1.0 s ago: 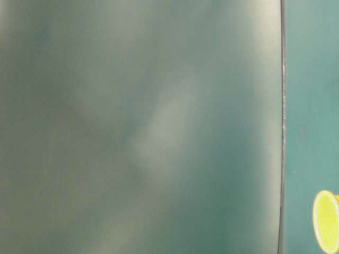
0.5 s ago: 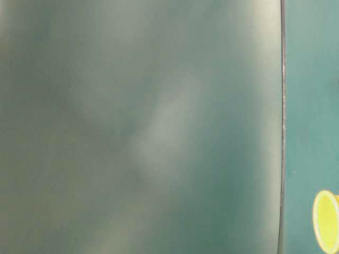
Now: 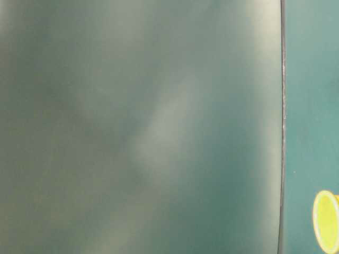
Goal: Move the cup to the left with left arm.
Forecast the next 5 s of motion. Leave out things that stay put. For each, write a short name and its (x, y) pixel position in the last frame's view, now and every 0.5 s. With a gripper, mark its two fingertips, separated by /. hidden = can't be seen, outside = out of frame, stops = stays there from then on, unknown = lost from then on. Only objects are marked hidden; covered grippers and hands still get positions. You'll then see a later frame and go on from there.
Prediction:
yellow plastic cup: (329, 222) (329, 222) (329, 222) (329, 222) (329, 222) (329, 222) (327, 222) (324, 221) (321, 220) (308, 243) hidden
black robot gripper: outside outside outside outside (331, 246)/(338, 253) (335, 233)/(338, 248) (333, 227)/(338, 243) (329, 224)/(338, 239) (325, 221)/(338, 234) outside outside

